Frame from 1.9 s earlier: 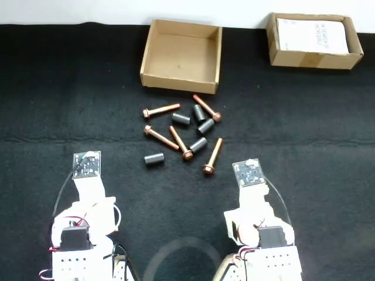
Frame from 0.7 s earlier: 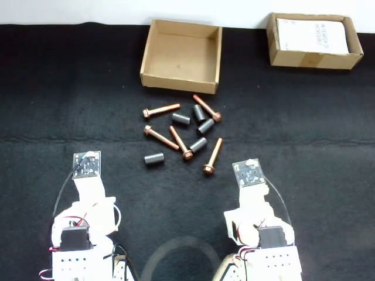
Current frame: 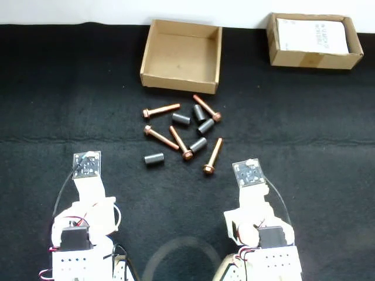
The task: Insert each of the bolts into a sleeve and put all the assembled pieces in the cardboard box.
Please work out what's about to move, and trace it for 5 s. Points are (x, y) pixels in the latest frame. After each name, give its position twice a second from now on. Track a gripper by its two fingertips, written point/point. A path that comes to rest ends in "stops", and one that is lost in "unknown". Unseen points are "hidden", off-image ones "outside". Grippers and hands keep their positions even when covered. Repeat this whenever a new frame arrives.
left gripper: (96, 210)/(100, 210) (95, 194)/(100, 194) (109, 196)/(114, 197) (110, 185)/(115, 186) (103, 180)/(134, 186) (91, 174)/(139, 180) (92, 186)/(138, 192) (93, 197)/(137, 204) (95, 192)/(137, 200) (96, 177)/(137, 185) (97, 162)/(137, 170)
right gripper: (241, 215)/(247, 214) (241, 215)/(247, 214) (241, 215)/(247, 214) (241, 215)/(247, 214) (241, 215)/(247, 214) (241, 215)/(247, 214) (241, 215)/(246, 214) (240, 215)/(246, 214) (239, 204)/(245, 203) (238, 185)/(244, 184) (236, 166)/(243, 164)

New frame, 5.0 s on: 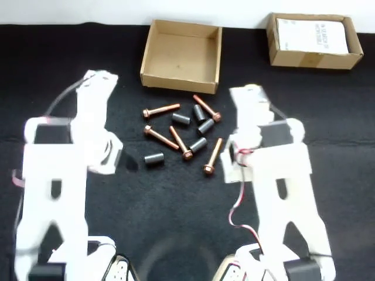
black sleeve: (199, 145) (199, 145) (199, 145) hidden hidden hidden hidden hidden (306, 195) (309, 198) (317, 202)
left gripper: (97, 162)/(137, 170) (112, 159)/(146, 168) (120, 157)/(154, 167) (123, 155)/(157, 167) (123, 154)/(157, 166) (123, 154)/(156, 166) (125, 155)/(159, 167) (130, 148)/(167, 159) (173, 169)/(207, 191) (198, 158)/(226, 180) (204, 157)/(227, 178)
right gripper: (236, 166)/(243, 164) (203, 152)/(215, 150) (192, 144)/(208, 146) (190, 141)/(205, 144) (193, 143)/(205, 144) (196, 128)/(206, 129) (222, 101)/(234, 101) (262, 164)/(274, 166) (293, 190)/(306, 194) (302, 195)/(316, 200) (310, 199)/(324, 204)

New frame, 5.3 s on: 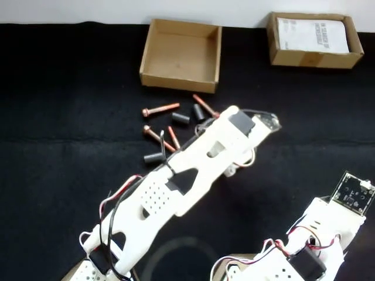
black sleeve: (322, 204) (322, 204) (322, 204) (318, 203) (307, 204) (295, 203) (292, 203) (292, 203) (292, 203) (291, 203) (287, 201)
copper bolt: hidden hidden hidden hidden (191, 143) (192, 140) (189, 139) (186, 137) (185, 136) hidden hidden
copper bolt: (178, 145) hidden hidden (164, 140) hidden hidden hidden (152, 135) hidden (153, 135) (153, 135)
copper bolt: (159, 139) (157, 140) (155, 139) (155, 139) (155, 139) (155, 139) hidden hidden hidden (143, 136) (143, 136)
black sleeve: (199, 114) hidden hidden (197, 109) hidden hidden hidden (194, 103) hidden hidden hidden
black sleeve: (206, 126) hidden hidden hidden hidden hidden hidden (201, 117) (201, 117) hidden hidden
left gripper: (206, 159)/(226, 180) (186, 146)/(197, 154) (188, 138)/(196, 143) (203, 141)/(214, 146) (194, 142)/(208, 137) (186, 143)/(200, 134) (172, 142)/(187, 133) (156, 140)/(172, 130) (158, 140)/(174, 129) (172, 144)/(188, 132) (176, 145)/(192, 132)
right gripper: (316, 201)/(329, 207) (316, 201)/(329, 207) (316, 201)/(329, 207) (311, 201)/(325, 206) (300, 202)/(314, 206) (288, 201)/(302, 204) (286, 201)/(299, 203) (285, 201)/(299, 203) (285, 201)/(299, 203) (285, 201)/(298, 203) (281, 200)/(294, 201)

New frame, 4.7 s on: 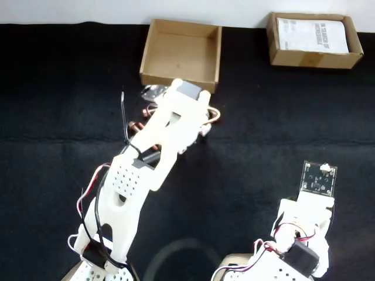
black sleeve: (291, 203) (284, 200) stops
copper bolt: (153, 135) (153, 135) hidden hidden hidden hidden (135, 127) stops
copper bolt: (143, 136) (143, 136) hidden hidden hidden hidden (131, 129) stops
left gripper: (178, 146)/(194, 133) (176, 143)/(190, 131) (151, 138)/(167, 126) (152, 125)/(168, 115) (156, 127)/(172, 117) (160, 129)/(176, 119) (164, 130)/(180, 120) (167, 130)/(184, 121) (168, 132)/(182, 122) (168, 131)/(178, 121) (162, 127)/(171, 117)
right gripper: (285, 201)/(298, 203) (278, 199)/(291, 200) stops

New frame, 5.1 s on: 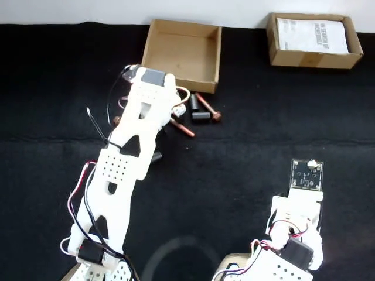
black sleeve: (282, 199) (280, 193) (261, 182) (227, 174) (193, 166) (191, 158) (197, 153) (199, 152) hidden hidden hidden
copper bolt: (179, 125) (174, 131) (165, 139) (153, 153) (140, 167) (152, 138) (172, 129) (192, 127) (202, 127) (206, 128) (206, 127)
left gripper: (161, 126)/(169, 117) (162, 127)/(169, 120) (159, 133)/(166, 129) (147, 145)/(156, 143) (135, 156)/(146, 157) (147, 131)/(160, 133) (166, 120)/(180, 124) (186, 117)/(201, 124) (196, 118)/(211, 125) (200, 118)/(214, 125) (200, 118)/(214, 124)
right gripper: (276, 198)/(289, 199) (273, 194)/(287, 194) (253, 183)/(268, 183) (219, 174)/(233, 173) (184, 165)/(199, 163) (182, 156)/(198, 154) (187, 151)/(204, 150) (189, 150)/(205, 149) (190, 151)/(206, 150) (195, 149)/(211, 148) (197, 148)/(213, 147)

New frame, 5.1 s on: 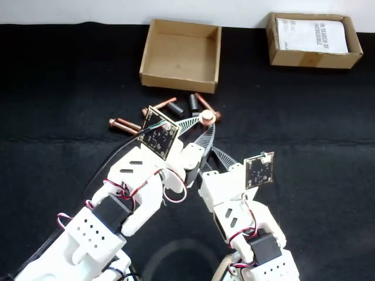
black sleeve: hidden (206, 151) hidden hidden (205, 151) (208, 150) (217, 140) (221, 120) (217, 97) hidden hidden
copper bolt: (206, 127) (207, 120) (209, 125) (204, 141) (204, 151) (207, 149) (217, 140) (220, 121) (211, 99) (199, 83) (193, 64)
left gripper: (200, 118)/(213, 124) (201, 111)/(214, 117) (204, 118)/(217, 123) (198, 132)/(216, 140) (192, 132)/(229, 153) (166, 129)/(201, 148) (137, 145)/(153, 153) (114, 152)/(119, 152) (107, 152)/(111, 151) (104, 158)/(109, 158) (100, 158)/(104, 157)
right gripper: (197, 148)/(213, 147) (197, 147)/(212, 145) (197, 148)/(213, 146) (196, 148)/(212, 146) (196, 148)/(212, 146) (199, 146)/(215, 144) (207, 136)/(225, 135) (209, 115)/(228, 116) (203, 92)/(219, 94) (194, 77)/(207, 76) (187, 59)/(200, 57)

